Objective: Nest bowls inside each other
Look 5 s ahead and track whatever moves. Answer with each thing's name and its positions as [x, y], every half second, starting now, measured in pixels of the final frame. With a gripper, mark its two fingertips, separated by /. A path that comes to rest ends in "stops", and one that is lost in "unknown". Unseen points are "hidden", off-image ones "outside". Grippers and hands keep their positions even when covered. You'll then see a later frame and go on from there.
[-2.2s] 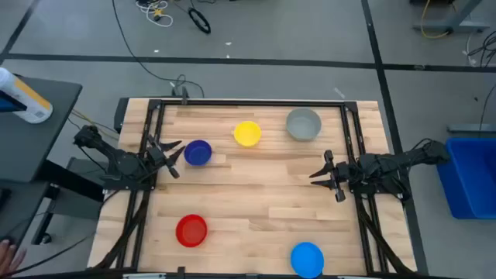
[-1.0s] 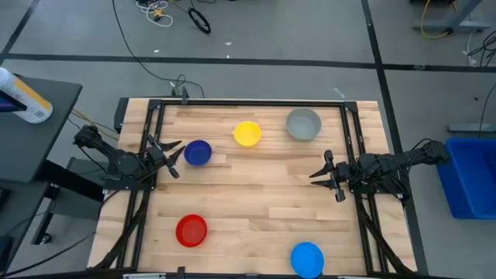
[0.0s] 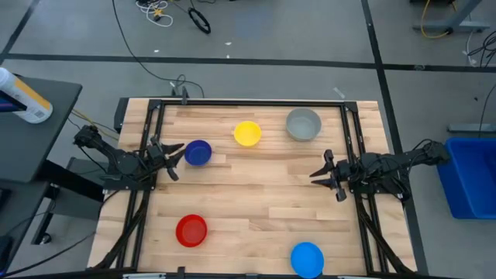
yellow bowl: [247, 133] [247, 133] [247, 133] [247, 133] [247, 133] [247, 133] [251, 131] [265, 122] [286, 114] [301, 124] [301, 127]
robot's left gripper: [184, 144]/[187, 149] [188, 151]/[190, 157] [189, 153]/[190, 158] [190, 156]/[191, 162] stops
robot's right gripper: [311, 182]/[310, 177] [314, 176]/[312, 171] [312, 176]/[310, 172] [295, 173]/[295, 167] [255, 165]/[256, 156] [250, 145]/[252, 138] [248, 151]/[249, 147] [255, 134]/[255, 133] [280, 125]/[280, 125] [290, 136]/[290, 136] [289, 134]/[295, 128]

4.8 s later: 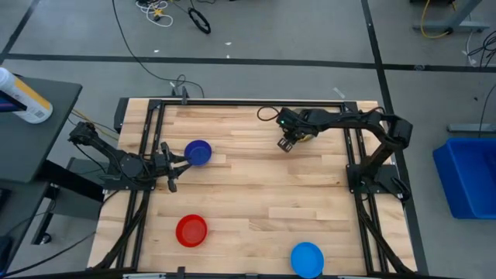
light blue bowl: [307, 260] [307, 260] [307, 260] [307, 260] [307, 260] [307, 260] [307, 260] [303, 254] [286, 223] [274, 194] [283, 169]
robot's right gripper: [289, 137]/[292, 133] [286, 130]/[292, 123] [287, 173]/[293, 165] [307, 241]/[314, 232] [307, 258]/[315, 250] [312, 257]/[320, 248] [313, 253]/[320, 244] [313, 250]/[317, 245] [294, 229]/[294, 228] [282, 179]/[282, 179] [304, 132]/[304, 132]

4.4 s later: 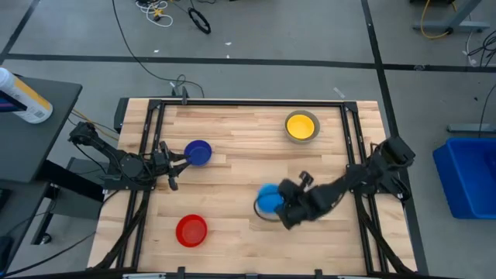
light blue bowl: [272, 198] [281, 174] [290, 150] [297, 131] [297, 134] stops
robot's left gripper: [191, 156]/[193, 161] [191, 156]/[193, 161] [191, 156]/[193, 161] [191, 156]/[193, 162] [191, 156]/[193, 162] [191, 156]/[193, 162] [197, 167]/[198, 173] [200, 162]/[203, 172] [201, 160]/[206, 169] [206, 155]/[210, 164] [209, 154]/[213, 163]
robot's right gripper: [282, 188]/[282, 188] [301, 139]/[301, 139] [309, 121]/[309, 121] [309, 128]/[309, 128] [308, 133]/[309, 132] [300, 129]/[309, 125] [274, 138]/[279, 131] [279, 168]/[283, 158] [284, 186]/[287, 176] [305, 181]/[307, 175] [331, 215]/[325, 208]

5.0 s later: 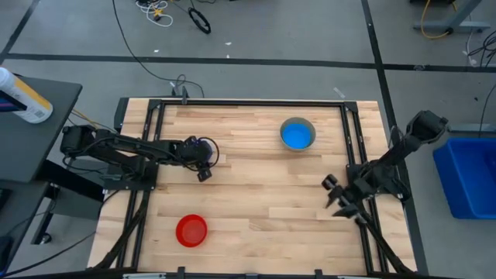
gray bowl: [298, 134] [298, 134] [298, 134] [298, 134] [298, 134] [298, 134] [298, 134] [298, 134] [291, 138] stops
dark blue bowl: [198, 153] [198, 153] [198, 153] [198, 153] [201, 152] [217, 149] [253, 142] [289, 136] [289, 135] [286, 138] [286, 139]
robot's left gripper: [209, 154]/[213, 163] [210, 154]/[214, 163] [211, 154]/[215, 163] [208, 158]/[211, 165] [204, 162]/[206, 164] [227, 161]/[227, 161] [266, 150]/[266, 150] [293, 146]/[293, 146] [289, 146]/[289, 146] [284, 148]/[284, 148] [286, 143]/[284, 153]
robot's right gripper: [331, 215]/[325, 208] [336, 200]/[331, 193] [320, 177]/[318, 169] [313, 168]/[313, 161] stops

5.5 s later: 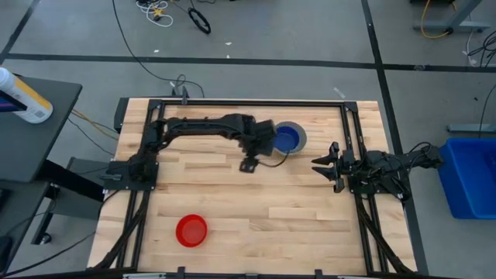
red bowl: [191, 231] [191, 231] [191, 231] [191, 231] [191, 231] [216, 212] [250, 174] [275, 146] [282, 138] stops
robot's left gripper: [259, 154]/[256, 164] [214, 181]/[213, 191] [192, 213]/[190, 223] [194, 211]/[192, 221] [194, 215]/[194, 221] [210, 209]/[210, 209] [253, 150]/[253, 150] [283, 135]/[283, 135] [288, 123]/[288, 123] [280, 126]/[280, 126] [282, 123]/[281, 132]

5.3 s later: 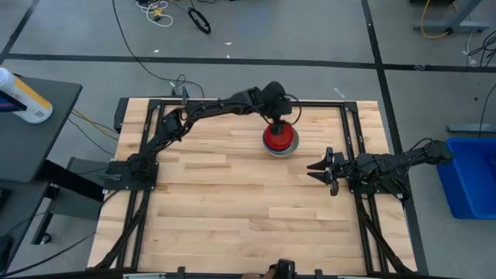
robot's left gripper: [288, 112]/[288, 123] [289, 115]/[290, 118] [287, 124]/[288, 126] [291, 117]/[292, 122] [256, 127]/[255, 134] [209, 162]/[209, 168] [200, 182]/[199, 186] [190, 159]/[190, 160] [188, 148]/[188, 149] [189, 183]/[189, 184] [191, 182]/[190, 183]
robot's right gripper: [308, 174]/[307, 168] [308, 174]/[307, 168] [307, 174]/[307, 168] [307, 174]/[307, 168] [311, 186]/[309, 179] [312, 186]/[309, 180] [313, 189]/[310, 183] [314, 189]/[311, 183] [315, 189]/[311, 183] [329, 197]/[323, 190] [311, 174]/[309, 168]

